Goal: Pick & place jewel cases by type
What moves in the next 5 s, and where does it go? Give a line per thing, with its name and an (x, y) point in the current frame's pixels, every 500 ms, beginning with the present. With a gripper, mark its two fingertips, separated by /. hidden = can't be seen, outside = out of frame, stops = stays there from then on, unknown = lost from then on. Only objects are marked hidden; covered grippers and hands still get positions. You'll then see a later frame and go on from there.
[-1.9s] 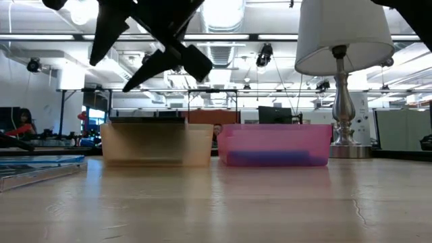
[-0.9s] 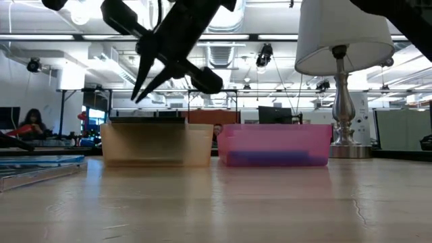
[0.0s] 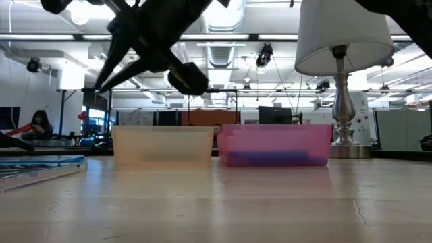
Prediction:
clear CD jewel case: (17, 175) (17, 175) (33, 175) (152, 175) (297, 176) (297, 176) (286, 177) (264, 179) (240, 182) (217, 187) (218, 187)
orange translucent bin: (163, 146) (163, 146) (163, 146) (163, 146) (163, 146) (169, 146) (186, 146) stops
pink translucent bin: (275, 145) (275, 145) (275, 145) (275, 145) (275, 145) (278, 145) (288, 145) stops
black CD jewel case: (169, 155) (169, 155) (169, 155) (169, 155) (169, 155) (172, 155) (183, 155) stops
robot's left gripper: outside outside outside (39, 97)/(32, 80) (99, 93)/(101, 75) (188, 121)/(194, 109) (225, 135)/(233, 126) (193, 103)/(201, 94) (152, 94)/(161, 85) (131, 135)/(141, 121) (139, 181)/(150, 163)
robot's right gripper: (101, 91)/(103, 92) (79, 73)/(90, 83) (87, 82)/(95, 88) (162, 93)/(170, 97) (382, 72)/(383, 72) (395, 146)/outside (353, 134)/(394, 148) (304, 156)/(328, 168) (208, 139)/(227, 158) (284, 123)/(322, 151) (248, 192)/(304, 238)

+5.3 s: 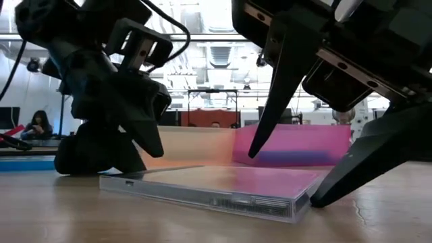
clear CD jewel case: (220, 187) (207, 184) (195, 181) (188, 179) (190, 179) (195, 177) (203, 163) (223, 136) (220, 158) (207, 179) (202, 179)
robot's left gripper: (148, 178)/(160, 158) (190, 46)/(196, 14) (147, 133)/(156, 112) (113, 184)/(125, 172) (124, 194)/(136, 180) (137, 162)/(148, 145) (152, 114)/(163, 91) (190, 58)/(197, 31) (201, 32)/(207, 4) (190, 66)/(198, 39) (126, 168)/(136, 158)
robot's right gripper: (258, 197)/(316, 241) (292, 225)/outside (292, 226)/outside (221, 184)/(261, 218) (216, 183)/(252, 213) (229, 201)/(267, 234) (254, 218)/outside (259, 213)/outside (255, 208)/(297, 242) (267, 217)/outside (262, 210)/outside

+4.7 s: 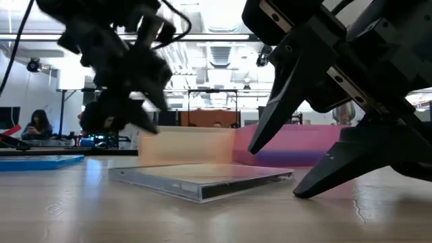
clear CD jewel case: (203, 179) (202, 179) (201, 178) (222, 154) (258, 113) (252, 106) (234, 107) (256, 103) (261, 105) (270, 102) (274, 114)
robot's left gripper: (158, 128)/(168, 112) (128, 173)/(138, 162) (120, 174)/(131, 157) (137, 114)/(147, 85) (213, 19)/outside outside outside outside outside outside (219, 130)/(197, 123)
robot's right gripper: (265, 213)/outside (262, 211)/outside (259, 210)/outside (277, 226)/outside (283, 231)/outside (284, 232)/outside (291, 226)/outside (273, 201)/outside (285, 204)/outside (291, 210)/outside (298, 214)/outside

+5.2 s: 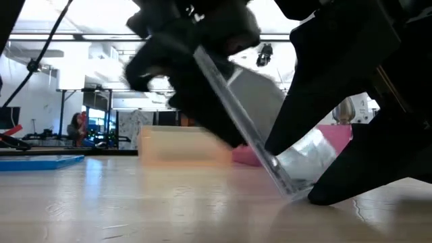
clear CD jewel case: (271, 126) (292, 117) (288, 142) (285, 166) (295, 168) (315, 155) (332, 152) (335, 185) (335, 185) (358, 189) (361, 145)
robot's left gripper: (245, 143)/(236, 145) (247, 95)/(244, 80) (252, 64)/(254, 44) (230, 136)/(239, 121) (227, 156)/(238, 146) (247, 175)/(260, 156) (287, 57)/(293, 12) (308, 53)/outside (245, 174)/(263, 164) (263, 181)/(283, 156) (278, 102)/(296, 56)
robot's right gripper: (297, 214)/outside (301, 219)/outside (305, 222)/outside (317, 233)/outside (322, 237)/outside outside outside outside outside outside outside

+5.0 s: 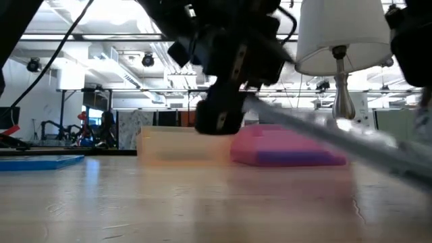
clear CD jewel case: (361, 145) (382, 108) (384, 114) (362, 144) (272, 100) (181, 62) (177, 101) (167, 122) (174, 136) (181, 150) (181, 150)
robot's left gripper: (278, 102)/(296, 56) (337, 17)/outside (328, 83)/(351, 31) (300, 103)/(301, 101) (244, 63)/(244, 63) (169, 49)/(170, 49) (160, 84)/(160, 84) (153, 102)/(154, 102) (166, 112)/(166, 112) (152, 121)/(154, 119) (143, 87)/(147, 87)
robot's right gripper: outside outside outside outside outside outside outside (429, 187)/outside (403, 184)/outside (386, 179)/(422, 204) (372, 175)/(403, 199)

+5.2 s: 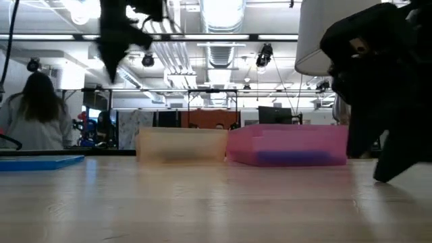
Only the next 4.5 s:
blue Blu-ray case: (32, 162) (32, 162) (58, 164) (132, 171) (132, 172) (135, 173) (115, 175) (112, 174) (123, 163) (138, 147)
robot's left gripper: (117, 84)/(118, 85) (31, 133)/(31, 133) (53, 164)/(53, 164) (132, 98)/(132, 98) (106, 143)/(110, 143) (64, 171)/(65, 167) (19, 117)/(6, 89) (46, 140)/(42, 129) (25, 164)/(21, 147) (45, 157)/(42, 136)
robot's right gripper: (350, 173)/(376, 193) (323, 160)/(345, 182) (326, 161)/(348, 183) (336, 159)/(358, 183) (238, 113)/(277, 164) (145, 165)/(186, 215) (152, 177)/(189, 212) (152, 177)/(188, 211) (149, 182)/(188, 212) (151, 184)/(194, 210)

